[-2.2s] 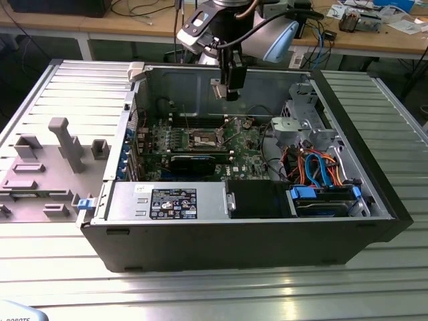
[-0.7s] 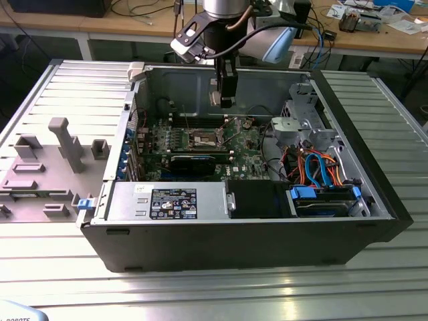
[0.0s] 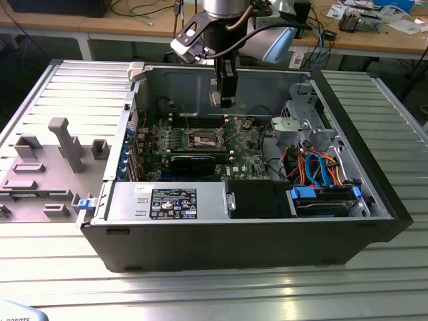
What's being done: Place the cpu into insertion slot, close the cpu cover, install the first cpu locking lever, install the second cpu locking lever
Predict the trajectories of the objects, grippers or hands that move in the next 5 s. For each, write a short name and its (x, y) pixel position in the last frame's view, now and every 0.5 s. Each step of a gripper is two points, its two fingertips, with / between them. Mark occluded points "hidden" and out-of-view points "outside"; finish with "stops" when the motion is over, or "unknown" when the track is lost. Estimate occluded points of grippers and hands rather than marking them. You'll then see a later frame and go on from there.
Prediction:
silver square CPU: (222, 98) (222, 99) (220, 101) (219, 104) (218, 106) (218, 108) (218, 108) (218, 109) stops
gripper: (225, 108)/(222, 95) (225, 108)/(222, 95) (224, 109)/(222, 96) (221, 113)/(220, 100) (220, 118)/(218, 105) stops

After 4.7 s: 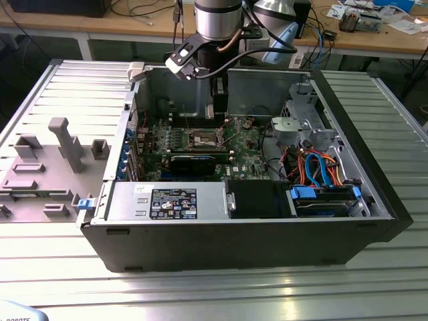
silver square CPU: (218, 112) (218, 112) (216, 112) (213, 114) (213, 115) (212, 117) (212, 119) stops
gripper: (219, 121)/(218, 108) (219, 121)/(218, 108) (219, 121)/(218, 108) (216, 122)/(215, 109) (213, 126)/(212, 113) (213, 130)/(212, 117) stops

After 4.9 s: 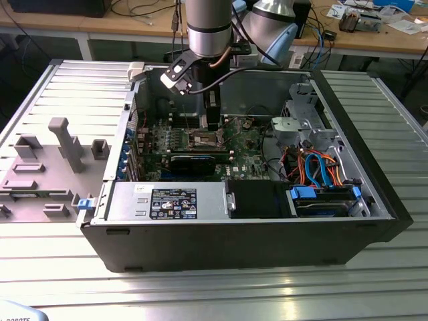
silver square CPU: (211, 121) (211, 121) (211, 121) (210, 122) (209, 123) (208, 124) (208, 127) (207, 131) (206, 135) stops
gripper: (213, 130)/(212, 118) (213, 131)/(212, 118) (213, 131)/(212, 118) (213, 131)/(212, 118) (212, 131)/(211, 118) (210, 133)/(209, 120) (209, 135)/(208, 123) (208, 140)/(207, 128) (207, 143)/(206, 131) stops

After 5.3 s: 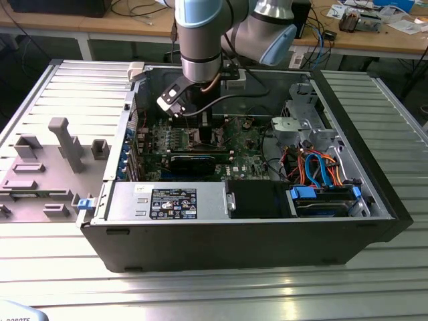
gripper: (206, 146)/(205, 133) (206, 146)/(205, 134) (206, 147)/(205, 134) (206, 147)/(205, 134) (206, 147)/(205, 133) (206, 147)/(205, 133) (206, 146)/(205, 132) (206, 144)/(205, 130) (206, 141)/(206, 129) (205, 136)/(205, 132) (205, 134)/(205, 134)

